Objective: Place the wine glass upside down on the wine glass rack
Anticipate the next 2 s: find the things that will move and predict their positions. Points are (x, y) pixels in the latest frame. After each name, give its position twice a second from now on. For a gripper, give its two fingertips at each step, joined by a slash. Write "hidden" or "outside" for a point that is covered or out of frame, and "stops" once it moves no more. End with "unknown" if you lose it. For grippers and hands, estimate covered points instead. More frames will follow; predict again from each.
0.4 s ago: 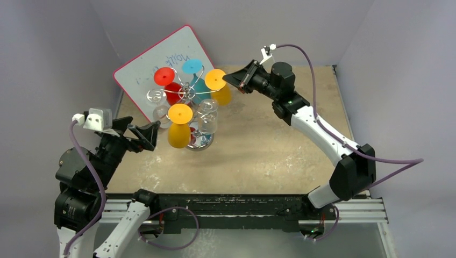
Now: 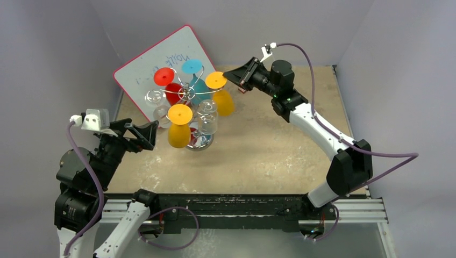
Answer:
robot's left gripper: (131, 118)/(157, 120) (130, 120)/(155, 119) (129, 120)/(153, 115) (133, 124)/(155, 115) (134, 128)/(155, 119)
robot's right gripper: (224, 74)/(225, 75) (227, 75)/(233, 79) (249, 86)/(264, 85) (274, 114)/(291, 112) (275, 117)/(292, 118)

